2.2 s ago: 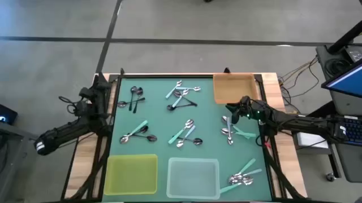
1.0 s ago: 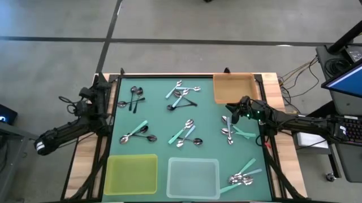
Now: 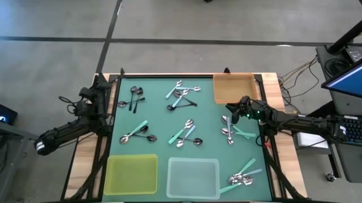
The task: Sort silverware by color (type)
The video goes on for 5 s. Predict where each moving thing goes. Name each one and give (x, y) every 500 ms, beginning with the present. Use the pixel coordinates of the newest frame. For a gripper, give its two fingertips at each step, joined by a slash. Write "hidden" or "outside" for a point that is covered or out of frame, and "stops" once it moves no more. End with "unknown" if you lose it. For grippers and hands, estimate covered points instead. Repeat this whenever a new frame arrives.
robot's right gripper: (225, 106)/(226, 105) (225, 106)/(226, 105) (225, 106)/(226, 105) (225, 106)/(226, 105) (225, 106)/(226, 105) (224, 102)/(225, 101) (226, 101)/(227, 100) (216, 102)/(217, 100) (201, 99)/(202, 97) (192, 100)/(194, 98) (186, 102)/(188, 100)

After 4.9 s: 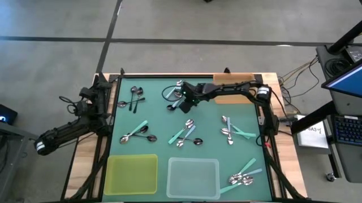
black spoon: (185, 98) (185, 98) (185, 98) (185, 98) (185, 98) (186, 97) (189, 91) (192, 88) hidden (233, 92) (234, 93)
robot's right gripper: (187, 101)/(188, 100) (187, 103)/(188, 101) (188, 102)/(188, 101) (187, 102)/(188, 99) (187, 100)/(189, 97) (190, 102)/(191, 101) (193, 96)/(193, 96) (200, 86)/(200, 86) (230, 85)/(230, 85) (235, 92)/(236, 91) (231, 101)/(233, 98)

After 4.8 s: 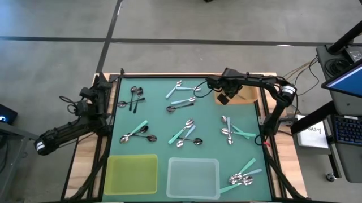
robot's right gripper: (234, 93)/(237, 90) (226, 112)/(228, 109) (233, 145)/(235, 142) (247, 165)/(246, 162) (246, 168)/(246, 166) (246, 171)/(245, 168) (247, 174)/(245, 170) (246, 174)/(244, 171) stops

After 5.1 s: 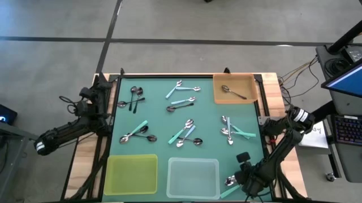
green-handled spoon: (240, 175) (239, 172) (237, 170) (231, 163) (228, 150) (224, 142) (213, 133) (201, 126) (188, 119) (186, 117) (180, 114)
blue-handled spoon: (243, 175) (242, 173) (240, 171) (234, 164) (230, 157) (227, 162) stops
robot's left gripper: (98, 75)/(102, 72) (98, 75)/(102, 72) (98, 75)/(102, 72) (112, 72)/(114, 74) (141, 89)/(141, 94) (159, 108)/(159, 113) (176, 114)/(177, 120) (183, 114)/(184, 121) (181, 109)/(183, 115) (182, 113)/(182, 113) (182, 113)/(182, 113)
robot's right gripper: (244, 172)/(243, 170) (242, 171)/(242, 169) (239, 170)/(239, 167) (234, 164)/(234, 161) (232, 149)/(233, 147) (227, 145)/(228, 143) (207, 132)/(208, 130) (194, 121)/(196, 119) (186, 120)/(187, 118) (187, 120)/(188, 118) (187, 125)/(190, 120)

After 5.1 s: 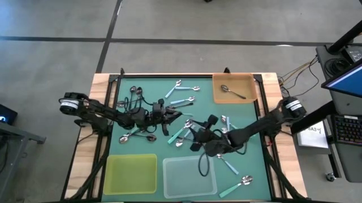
green-handled spoon: (179, 113) hidden hidden (135, 162) stops
blue-handled spoon: (227, 162) (227, 162) (227, 162) (227, 162) (227, 162) (227, 162) (227, 162) (226, 162) (226, 162) (223, 155) (199, 170)
robot's left gripper: (182, 114)/(182, 114) (166, 151)/(166, 151) (130, 158)/(130, 158) (128, 162)/(129, 165) (141, 164)/(141, 170) (141, 158)/(141, 164) (141, 157)/(141, 163) (141, 157)/(141, 163) (141, 155)/(142, 161) (144, 151)/(144, 157) (143, 151)/(144, 157)
robot's right gripper: (190, 126)/(193, 121) (208, 133)/(211, 129) (224, 156)/(225, 154) (228, 163)/(231, 159) (230, 165)/(233, 161) (230, 166)/(232, 163) (225, 172)/(228, 169) (221, 173)/(223, 170) (226, 167)/(227, 165) (224, 156)/(224, 155) (198, 171)/(199, 170)

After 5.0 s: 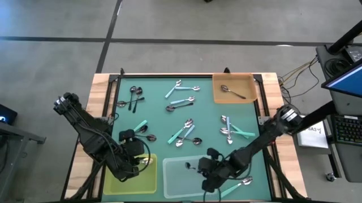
green-handled spoon: (236, 187) (236, 187) (236, 187) (236, 187) (236, 184) (229, 165) (212, 139) (193, 136) (180, 138) (159, 139) (147, 140)
robot's left gripper: (143, 151)/(144, 157) (142, 151)/(143, 157) (143, 151)/(144, 157) (144, 149)/(145, 155) (146, 147)/(147, 153) (150, 143)/(152, 148) (172, 147)/(174, 153) (175, 137)/(177, 142) (177, 132)/(178, 134) (160, 121)/(162, 122) (143, 142)/(144, 144)
robot's right gripper: (198, 171)/(199, 170) (201, 172)/(202, 167) (238, 192)/(238, 186) (240, 191)/(238, 186) (236, 188)/(235, 184) (240, 165)/(240, 164) (205, 136)/(206, 135) (183, 135)/(183, 134) (182, 135)/(183, 134) (191, 133)/(193, 128) (203, 125)/(205, 122)

